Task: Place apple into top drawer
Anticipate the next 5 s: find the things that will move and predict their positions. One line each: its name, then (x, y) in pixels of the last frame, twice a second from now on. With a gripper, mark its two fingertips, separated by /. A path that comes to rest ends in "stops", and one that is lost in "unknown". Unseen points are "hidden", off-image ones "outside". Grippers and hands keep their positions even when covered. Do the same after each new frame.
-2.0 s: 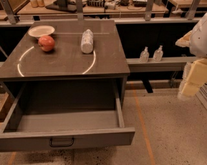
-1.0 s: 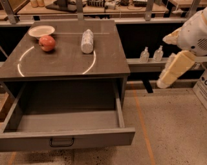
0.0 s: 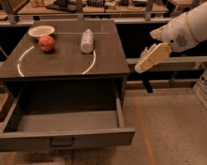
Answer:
robot gripper with yellow fingers: (138, 69)/(151, 34) (114, 50)/(136, 21) (92, 34)/(117, 12) (73, 32)/(96, 10) (57, 33)/(77, 12) (46, 39)/(64, 17) (35, 45)/(52, 23) (37, 47)/(52, 26) (40, 53)/(52, 32) (40, 52)/(51, 32) (40, 50)/(49, 34)

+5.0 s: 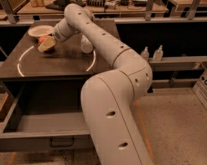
red apple: (47, 43) (48, 42) (49, 36) (49, 31) (43, 32) (37, 34) (29, 37) (28, 56) (35, 81) (44, 90) (52, 97)
robot gripper with yellow fingers: (40, 50)/(49, 34) (44, 46)/(47, 37) (45, 40)/(48, 31) (44, 35)/(48, 26) (38, 36)/(43, 27) (32, 38)/(37, 29) (24, 42)/(30, 32) (22, 61)/(30, 51) (28, 86)/(39, 77) (37, 95)/(48, 86) (45, 102)/(57, 93)

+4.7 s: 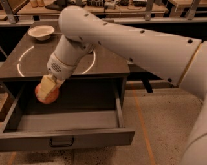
red apple: (47, 93) (54, 99) (61, 105) (67, 111) (71, 117) (73, 118) (75, 119) (78, 120) (81, 122) (83, 123) (83, 123)
robot gripper with yellow fingers: (40, 97)/(51, 89) (48, 104)/(59, 95) (55, 111)/(67, 102) (61, 117)/(74, 108) (65, 123)/(78, 114) (66, 124)/(79, 115) (67, 124)/(81, 115) (65, 124)/(85, 110) (69, 116)/(87, 103) (78, 105)/(84, 101) (83, 92)/(85, 91)

